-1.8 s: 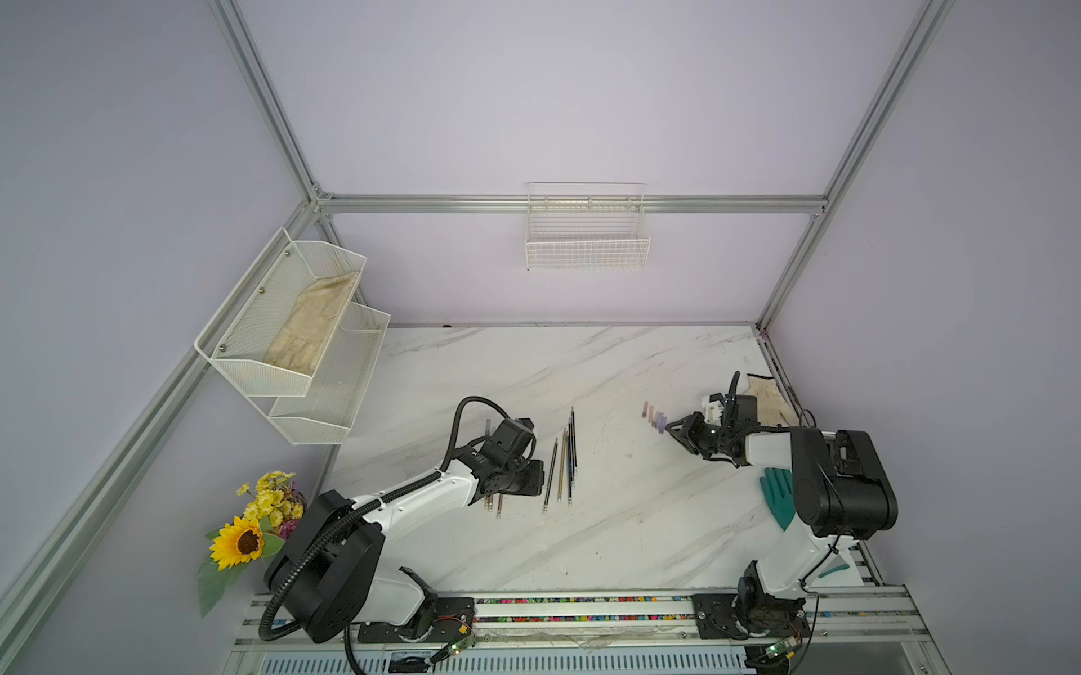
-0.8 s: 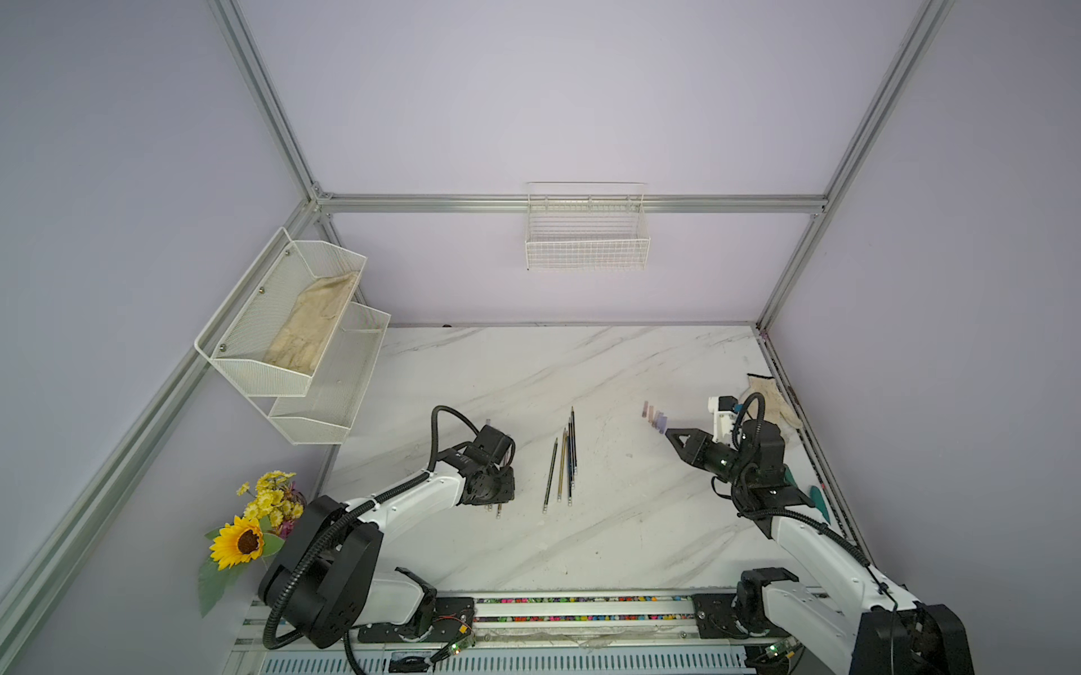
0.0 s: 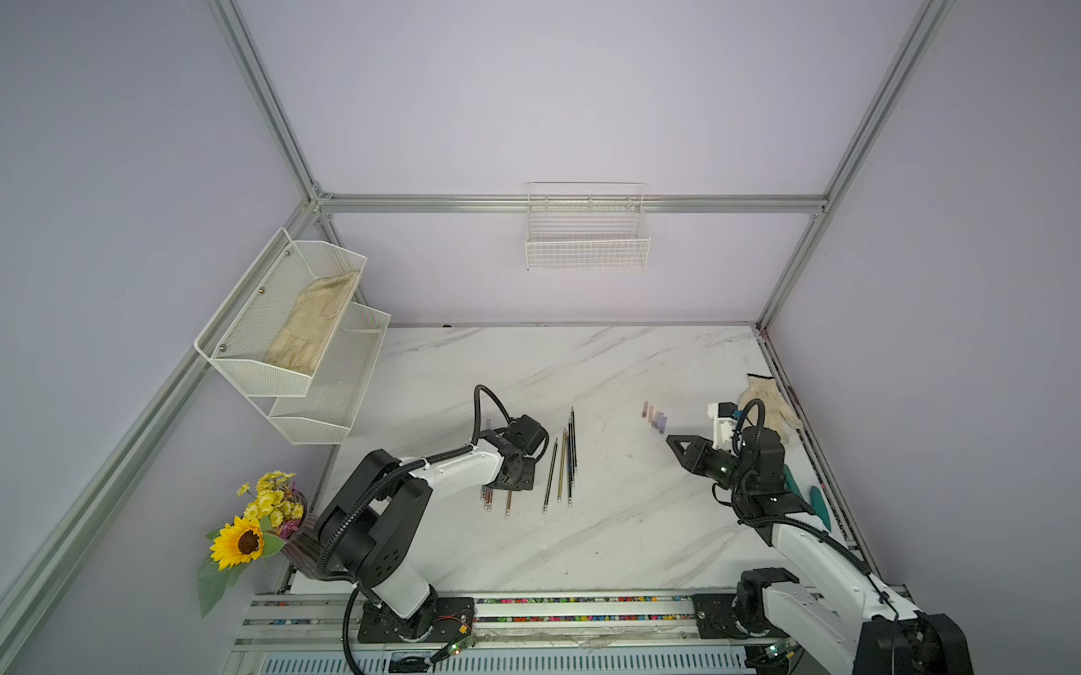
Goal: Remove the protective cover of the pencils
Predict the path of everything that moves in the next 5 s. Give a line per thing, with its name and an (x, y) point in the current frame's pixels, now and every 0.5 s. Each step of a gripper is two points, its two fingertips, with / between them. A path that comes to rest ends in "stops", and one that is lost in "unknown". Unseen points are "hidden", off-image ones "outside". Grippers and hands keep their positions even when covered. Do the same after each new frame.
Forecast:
red pencil: (512, 474) (512, 474) (526, 471) (540, 468) (551, 465) (552, 463) (554, 461) (553, 461) (545, 461) (527, 463) (508, 464)
clear pencil cap: hidden hidden hidden hidden (560, 432) (562, 430) (565, 429) (565, 427) (556, 425) (535, 425) (513, 425)
robot's left gripper: (511, 481)/(515, 481) (514, 481)/(515, 481) (537, 467)/(538, 467) (560, 460)/(561, 460) (557, 464)/(557, 465) (554, 465)/(564, 470) (551, 466)/(562, 471) (556, 472)/(558, 473) (552, 474)/(554, 475) (550, 473)/(552, 474) (511, 475)/(513, 475)
robot's right gripper: (669, 438)/(675, 440) (669, 438)/(675, 440) (647, 447)/(653, 448) (578, 442)/(584, 441) (557, 427)/(563, 427) (555, 427)/(557, 427) (553, 424)/(555, 425) (554, 415)/(556, 416) (561, 408)/(567, 411) (566, 409)/(573, 411) (559, 428)/(567, 430)

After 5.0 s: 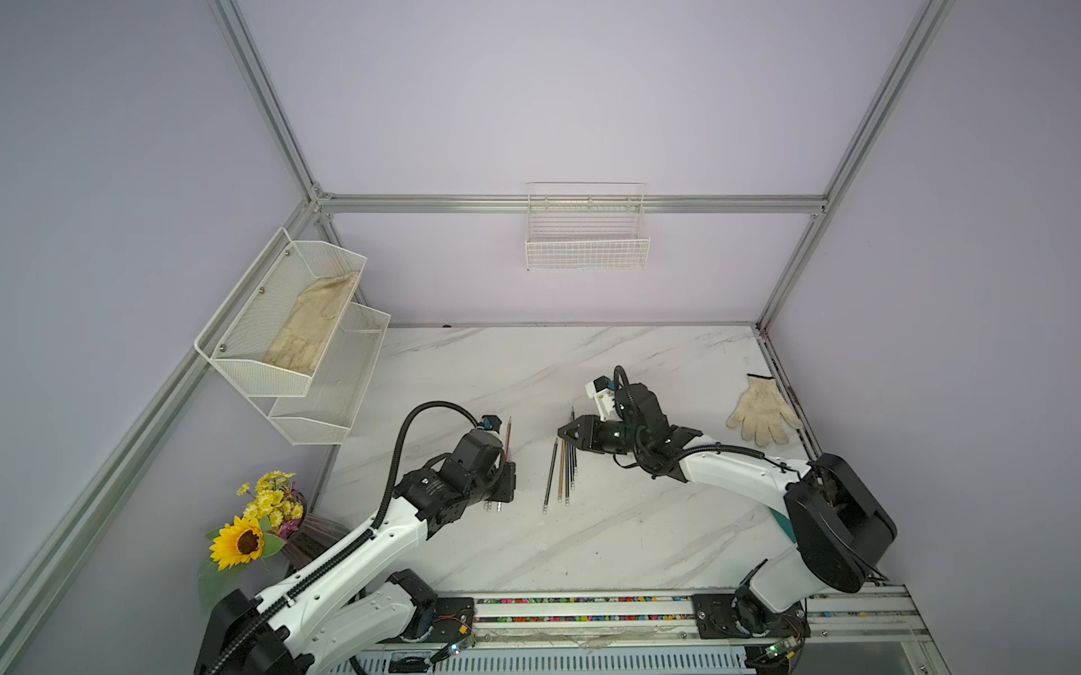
red pencil: (505, 462) (485, 459) (471, 454) (470, 456) (470, 456) (471, 457) (474, 457) (498, 455) (530, 465) (543, 471) (549, 472)
clear pencil cap: (510, 422) (483, 417) (470, 412) (470, 415) (470, 415) (471, 415) hidden hidden hidden hidden (668, 428)
robot's left gripper: (508, 473)/(510, 474) (491, 465)/(494, 465) (480, 465)/(482, 465) (479, 469)/(481, 469) (479, 469)/(481, 469) (480, 470)/(482, 470) (481, 470)/(483, 470) (502, 470)/(504, 470) (534, 476)/(536, 476) stops
robot's right gripper: (558, 433)/(566, 435) (506, 463)/(519, 462) (499, 465)/(512, 464) (496, 457)/(508, 457) (497, 458)/(507, 457) (504, 457)/(513, 457) (508, 457)/(512, 457) (565, 405)/(570, 406) (689, 410)/(692, 413) (687, 432)/(690, 435) (676, 431)/(679, 433)

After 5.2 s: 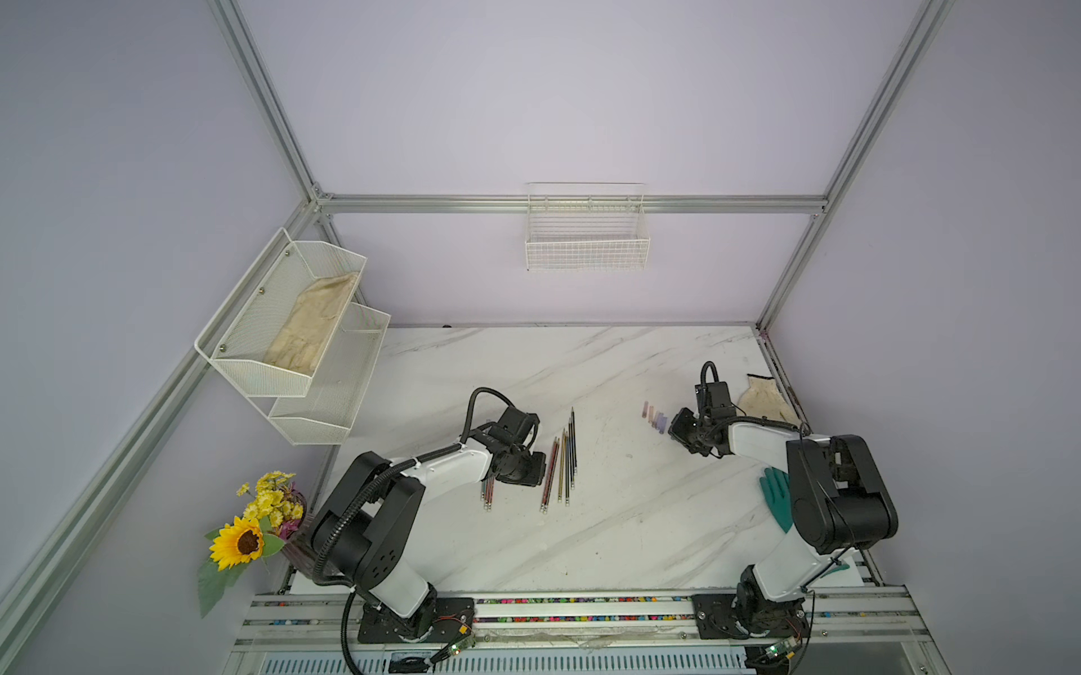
robot's left gripper: (538, 475)/(543, 476) (525, 459)/(531, 460) (502, 458)/(510, 457) (501, 469)/(509, 468) (499, 479)/(507, 478) (505, 453)/(513, 452) (505, 449)/(514, 448) (503, 461)/(511, 461) (497, 467)/(506, 467) stops
robot's right gripper: (675, 430)/(678, 433) (669, 426)/(676, 432) (670, 402)/(678, 407) (653, 430)/(660, 433) (647, 443)/(653, 445) (648, 439)/(654, 441) (644, 443)/(650, 446) (632, 444)/(641, 445) (645, 439)/(655, 441) stops

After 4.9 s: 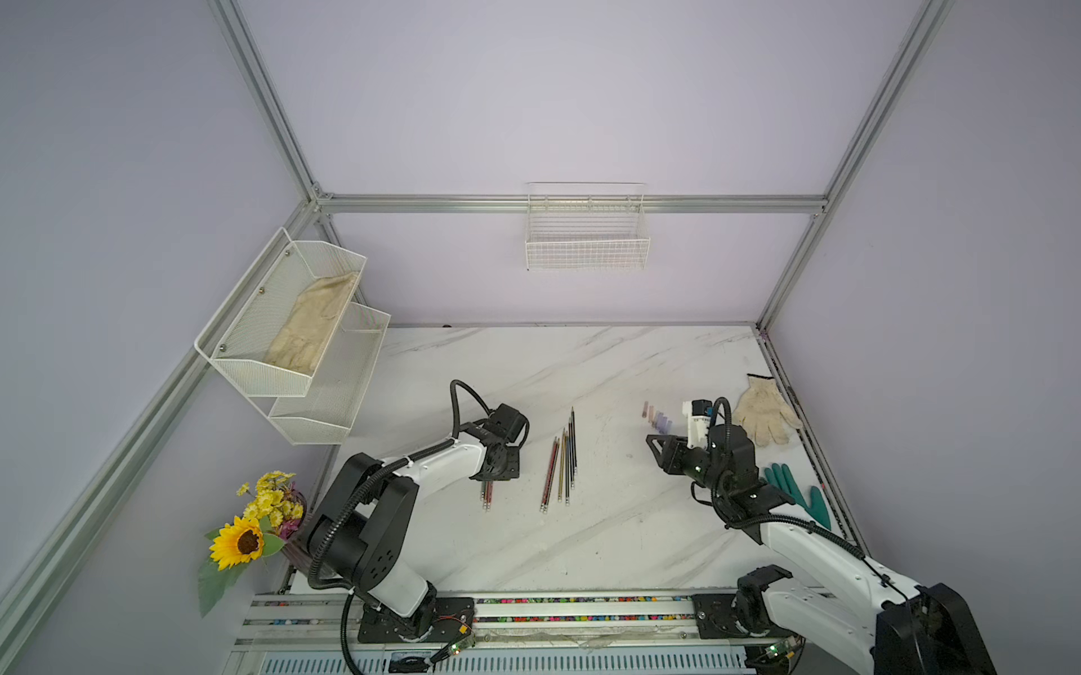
green pencil: (486, 462) (478, 461) (461, 459) (456, 461) (458, 460) (524, 437) (576, 461) stops
clear pencil cap: hidden hidden hidden hidden hidden (532, 398) (593, 430) stops
robot's left gripper: (495, 470)/(503, 469) (495, 472)/(504, 471) (456, 465)/(465, 461) (453, 471)/(459, 468) (458, 468)/(459, 467) (524, 448)/(525, 449) (580, 475)/(581, 476) (582, 471)/(583, 472) stops
robot's right gripper: (648, 438)/(658, 439) (647, 438)/(658, 439) (647, 438)/(658, 439) (648, 437)/(659, 438) (648, 437)/(659, 438) (626, 443)/(634, 442) (603, 439)/(608, 438) (603, 437)/(607, 437) (599, 431)/(604, 433) (593, 432)/(595, 434) (592, 428)/(593, 429)

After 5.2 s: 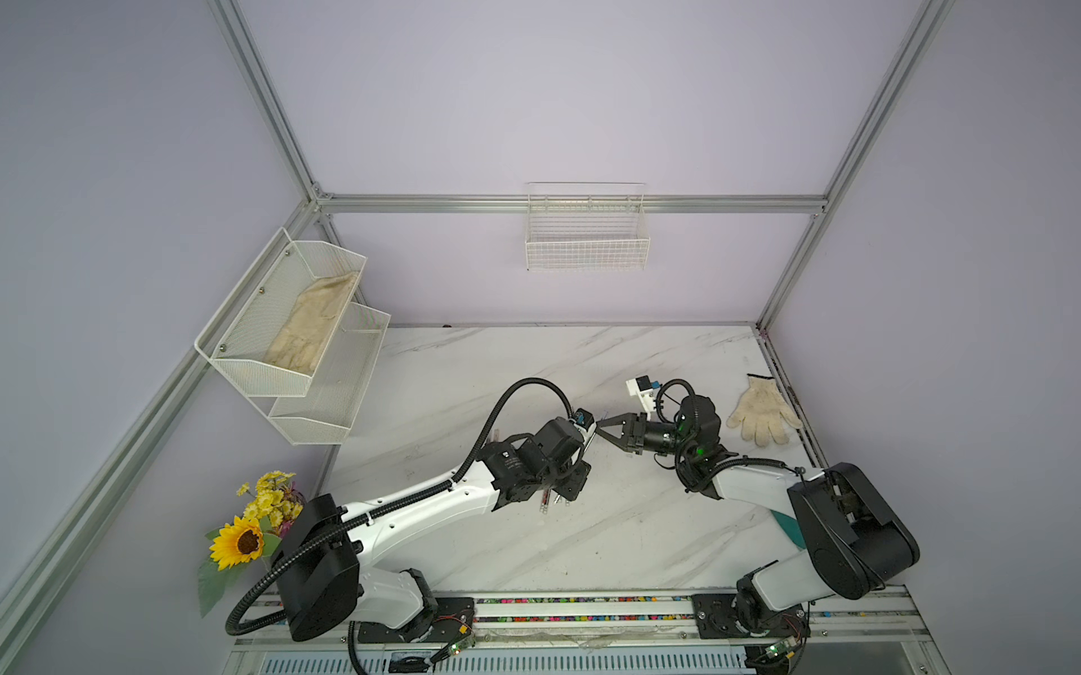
green pencil: (579, 461) (579, 461) (579, 461) (579, 461) (555, 462) (535, 463) (537, 468) (542, 471) stops
clear pencil cap: (596, 427) (596, 427) (597, 426) (598, 424) (640, 412) (676, 410) (683, 439) (678, 438) (672, 433) stops
robot's left gripper: (579, 468)/(580, 469) (578, 469)/(579, 470) (577, 471)/(578, 472) (579, 469)/(580, 470) (573, 472)/(575, 473) (538, 474)/(539, 474) stops
robot's right gripper: (592, 427)/(593, 429) (593, 430)/(597, 434) (594, 424)/(595, 425) (597, 420)/(597, 421) (610, 409)/(611, 410) (683, 409)/(684, 411) (688, 439)/(690, 442) (678, 440)/(681, 444) stops

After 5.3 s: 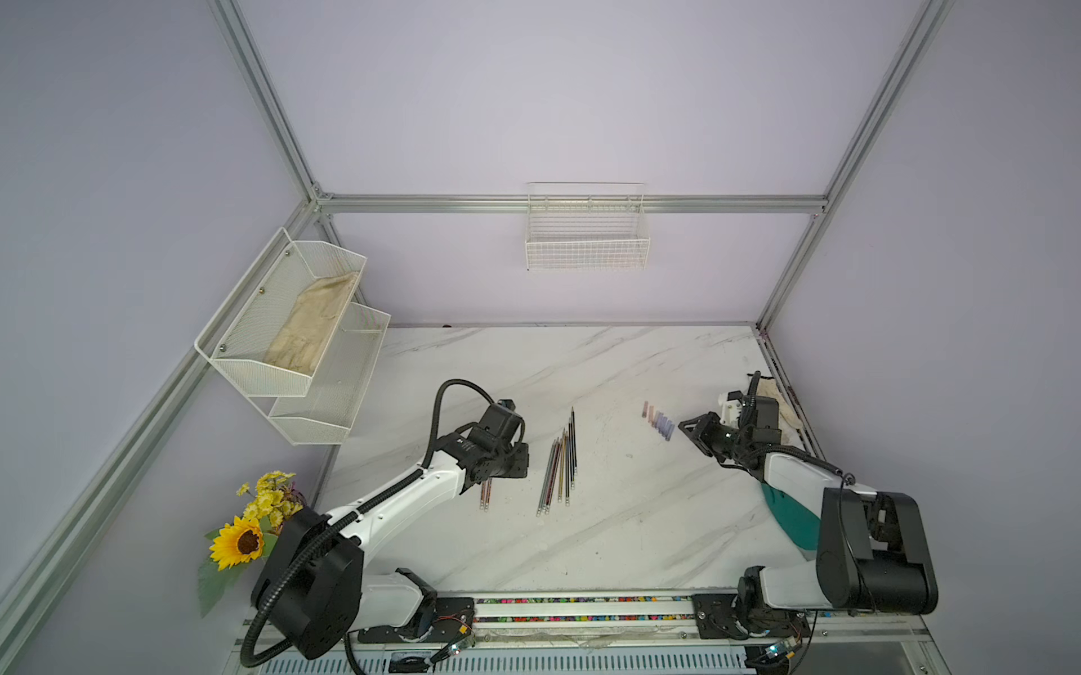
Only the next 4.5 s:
red pencil: (485, 467) (485, 467) (485, 467) (480, 467) (481, 466) (476, 457) (509, 461) (543, 465) (562, 467) (572, 477)
robot's left gripper: (512, 460)/(523, 460) (483, 479)/(492, 477) (478, 479)/(486, 477) (477, 483)/(485, 481) (478, 480)/(480, 480) (478, 469)/(479, 469) (528, 474)/(529, 474) (553, 479)/(554, 479) (561, 479)/(562, 479) (562, 474)/(566, 476)
robot's right gripper: (680, 425)/(685, 431) (672, 419)/(678, 424) (669, 422)/(675, 428) (668, 425)/(674, 431) (666, 428)/(671, 434) (649, 426)/(655, 430) (589, 435)/(595, 436) (572, 450)/(578, 451) (568, 446)/(573, 447) (565, 445)/(567, 445)

